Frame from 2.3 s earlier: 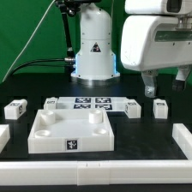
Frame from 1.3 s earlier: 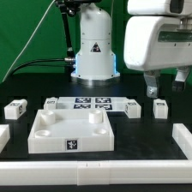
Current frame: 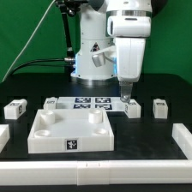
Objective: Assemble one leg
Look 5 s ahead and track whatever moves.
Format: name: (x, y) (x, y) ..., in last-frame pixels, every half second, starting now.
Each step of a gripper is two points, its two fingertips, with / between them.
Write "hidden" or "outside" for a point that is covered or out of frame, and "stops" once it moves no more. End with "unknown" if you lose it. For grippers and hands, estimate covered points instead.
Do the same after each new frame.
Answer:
white square tabletop: (71, 131) (71, 131) (71, 131) (71, 131) (71, 131) (71, 131) (73, 131) (79, 133) (113, 141) (131, 144) (141, 145)
robot gripper: (125, 102)/(128, 94) (117, 102)/(119, 95) (94, 104)/(96, 97) (79, 111)/(81, 103) (81, 121)/(83, 112) (81, 120)/(83, 115) (81, 119)/(82, 116) (87, 120)/(88, 118) (118, 128)/(118, 126) (134, 131)/(133, 128) (143, 132)/(142, 129)

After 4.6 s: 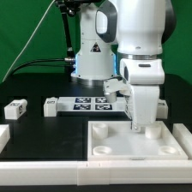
white square tabletop: (133, 144) (143, 145) stops
robot gripper: (136, 131)/(135, 129) (145, 132)/(144, 129) (146, 135)/(142, 127) (147, 138)/(141, 124) (156, 115)/(152, 104) (157, 109)/(160, 99) (152, 106)/(176, 99) (149, 104)/(185, 101) (148, 104)/(184, 102) (142, 104)/(178, 104) (143, 104)/(179, 104)

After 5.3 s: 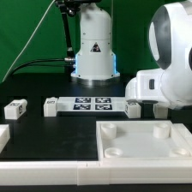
white table leg with tags: (160, 109) (160, 109) (161, 109) (161, 103) (162, 90) (165, 88) (166, 88) (162, 88) (159, 87) (160, 93) (162, 101)
robot gripper: (144, 104)/(179, 105) (144, 107)/(179, 108) (148, 109)/(174, 110) (154, 104)/(168, 104) (155, 92)/(169, 92) (157, 91)/(173, 90) (157, 87)/(174, 86) (152, 86)/(171, 84) (148, 85)/(168, 82) (149, 91)/(170, 88) (150, 99)/(173, 96)

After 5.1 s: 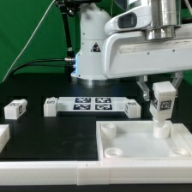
white table leg with tags: (163, 103) (169, 101) (172, 110) (178, 115) (180, 120) (183, 122) (183, 125) (182, 128) (181, 132) stops
robot gripper: (150, 100)/(173, 97) (156, 99)/(179, 95) (158, 107)/(183, 104) (164, 112)/(189, 108) (166, 117)/(190, 113) (169, 119)/(190, 116) (169, 122)/(190, 118) (169, 125)/(190, 121) (167, 128)/(190, 124) (161, 129)/(190, 123) (157, 122)/(190, 117)

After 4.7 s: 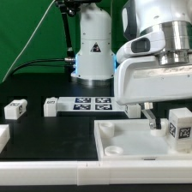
robot gripper: (158, 129)/(190, 123) (157, 117)/(190, 112) (153, 120)/(190, 113) (157, 121)/(190, 111) (159, 124)/(190, 115) (164, 123)/(190, 117) (167, 122)/(190, 121) (170, 118)/(190, 124) (174, 114)/(190, 128) (163, 118)/(190, 126) (156, 122)/(190, 125)

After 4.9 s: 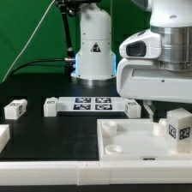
robot gripper: (154, 121)/(190, 125) (161, 125)/(190, 123) (166, 127)/(190, 121) (165, 124)/(190, 124) (168, 119)/(189, 128) (172, 117)/(186, 132) (165, 121)/(190, 133) (164, 126)/(190, 127) (167, 130)/(190, 126) (169, 130)/(190, 127) (168, 127)/(190, 129)

